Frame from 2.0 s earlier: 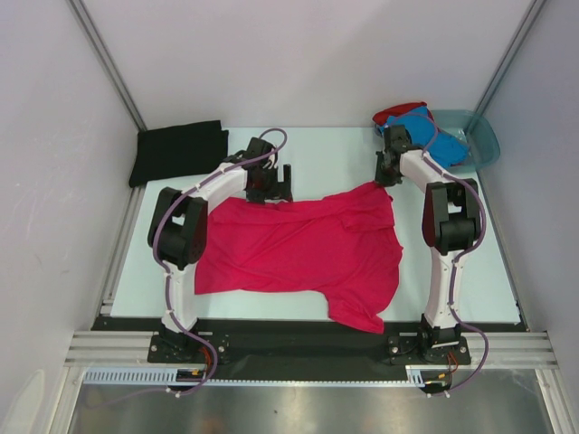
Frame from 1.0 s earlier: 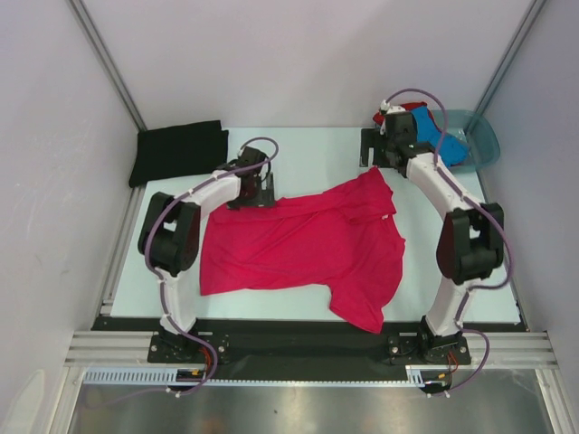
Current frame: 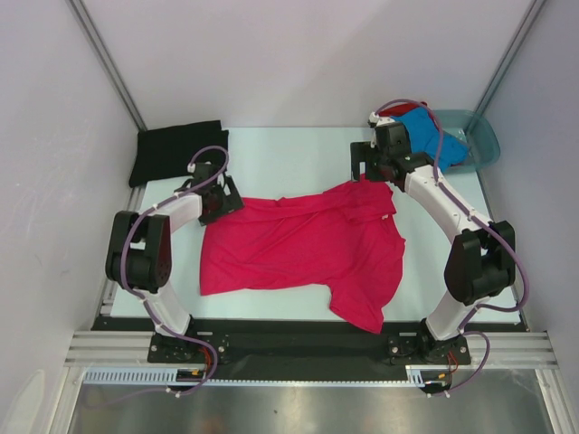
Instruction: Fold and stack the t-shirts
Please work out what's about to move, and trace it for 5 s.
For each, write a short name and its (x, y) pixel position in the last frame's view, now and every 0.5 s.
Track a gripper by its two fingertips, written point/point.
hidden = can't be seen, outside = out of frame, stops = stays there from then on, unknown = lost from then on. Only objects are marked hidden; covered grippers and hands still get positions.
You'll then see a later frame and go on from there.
robot's left gripper: (215, 219)/(240, 207) (212, 217)/(235, 205) (213, 219)/(234, 208) (210, 221)/(228, 211) (213, 219)/(227, 212) (213, 219)/(228, 212) (219, 217)/(227, 213) (212, 215)/(219, 212) (210, 213)/(219, 209) (222, 221)/(231, 217) (215, 224)/(224, 220)

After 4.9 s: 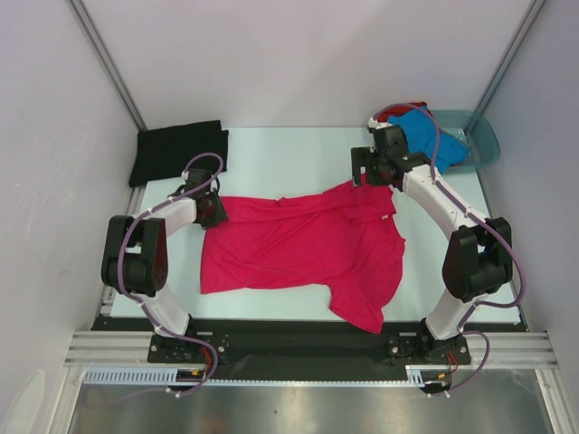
crimson t-shirt: (308, 246) (308, 246) (308, 246) (308, 246) (308, 246) (308, 247) (308, 247) (308, 247) (308, 247) (308, 246) (297, 240)
robot's left gripper: (216, 224)/(224, 220) (214, 223)/(223, 219) (217, 221)/(217, 221) (216, 219)/(216, 219) (212, 209)/(212, 209) (209, 236)/(216, 233) (200, 226)/(226, 215) (209, 212)/(234, 202) (207, 211)/(229, 203) (214, 209)/(214, 209) (197, 199)/(197, 199)
robot's right gripper: (356, 182)/(383, 180) (356, 182)/(383, 180) (356, 182)/(384, 180) (356, 183)/(383, 181) (356, 184)/(384, 182) (357, 189)/(384, 187) (359, 192)/(386, 190) (361, 191)/(389, 189) (362, 191)/(390, 190) (363, 191)/(391, 189) (366, 193)/(394, 193)

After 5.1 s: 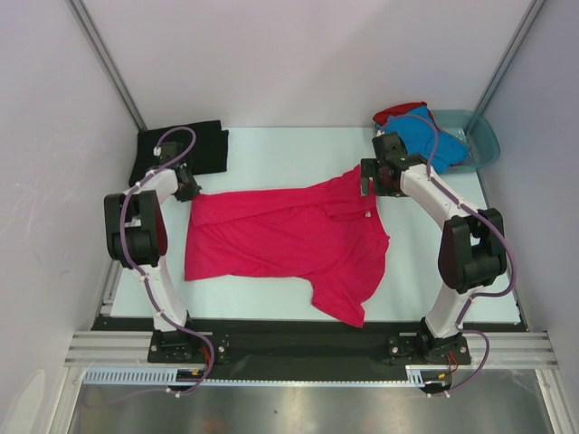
robot's left gripper: (191, 198)/(194, 196) (194, 202)/(217, 189) (233, 193)/(258, 186) (235, 199)/(261, 193) (240, 207)/(265, 201) (241, 210)/(266, 204) (241, 209)/(266, 203) (242, 210)/(267, 203) (242, 210)/(268, 204) (243, 211)/(268, 205) (247, 212)/(272, 207)
robot's right gripper: (369, 194)/(396, 194) (378, 205)/(401, 210) (363, 192)/(375, 203) (361, 190)/(373, 202) (363, 200)/(375, 212) (364, 202)/(375, 213) (368, 206)/(368, 206) (367, 190)/(367, 190) (365, 216)/(365, 216) (369, 224)/(378, 227) (368, 185)/(383, 189)

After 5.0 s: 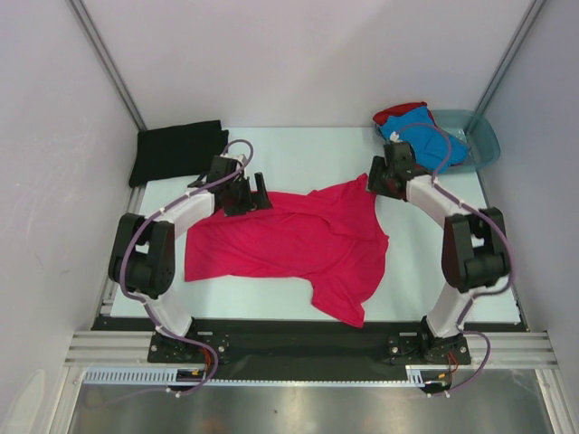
robot's left gripper: (246, 212)/(271, 207) (248, 210)/(273, 205) (248, 213)/(273, 207) (249, 214)/(273, 208) (249, 213)/(273, 208) (249, 213)/(273, 208) (248, 213)/(273, 208) (247, 216)/(272, 211) (247, 227)/(272, 223) (226, 253)/(252, 246) (206, 265)/(234, 254)
robot's right gripper: (369, 188)/(385, 192) (365, 181)/(377, 182) (372, 176)/(372, 176) (365, 177)/(376, 180) (362, 183)/(364, 184) (374, 190)/(374, 190) (378, 188)/(396, 195) (382, 190)/(401, 195) (377, 219)/(397, 223) (370, 266)/(388, 273) (358, 297)/(374, 303)

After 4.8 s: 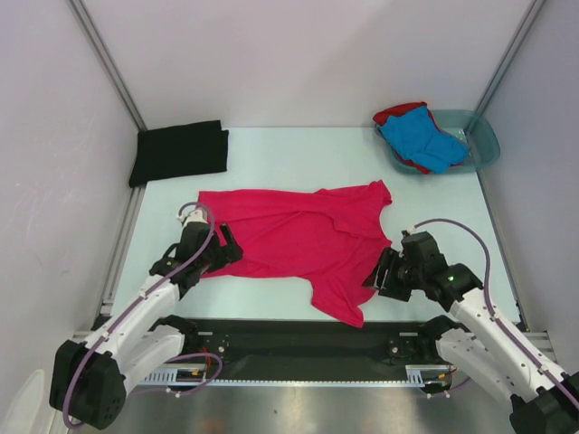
robot's left gripper: (213, 261)/(240, 250) (198, 267)/(226, 255) (195, 274)/(223, 261) (195, 276)/(222, 262) (195, 276)/(223, 263) (195, 277)/(224, 264) (222, 259)/(248, 251) (293, 278)/(313, 279) (302, 273)/(327, 268) (318, 279)/(342, 266) (333, 271)/(333, 271)
robot's right gripper: (363, 285)/(378, 292) (355, 308)/(372, 312) (352, 310)/(371, 313) (351, 311)/(359, 313) (352, 309)/(352, 309) (340, 285)/(340, 285) (341, 252)/(341, 252) (342, 248)/(342, 248) (348, 244)/(348, 244) (352, 241)/(352, 241) (356, 244)/(356, 244)

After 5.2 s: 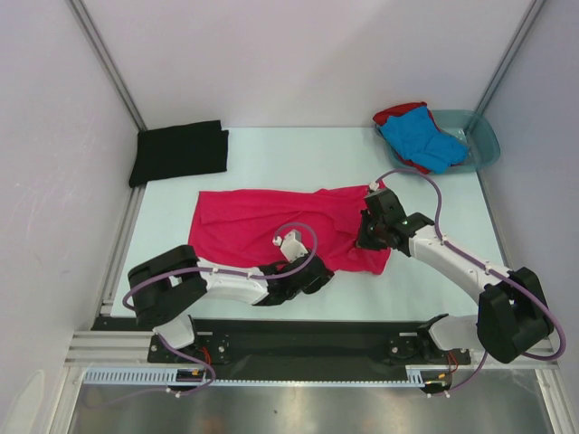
robot's left gripper: (332, 272)/(332, 272) (322, 277)/(344, 265) (328, 274)/(343, 266) (334, 269)/(334, 269) (331, 255)/(331, 255) (326, 246)/(326, 246) (334, 247)/(339, 241) (324, 220)/(335, 214) (327, 208)/(339, 202) (318, 232)/(331, 227) (321, 236)/(334, 231)
robot's right gripper: (357, 244)/(357, 244) (357, 244)/(357, 244) (358, 244)/(358, 244) (358, 244)/(358, 244) (361, 247)/(361, 247) (362, 248)/(362, 248) (364, 230)/(364, 230) (368, 221)/(378, 223) (361, 214)/(370, 216) (350, 236)/(358, 238) (350, 245)/(358, 247)

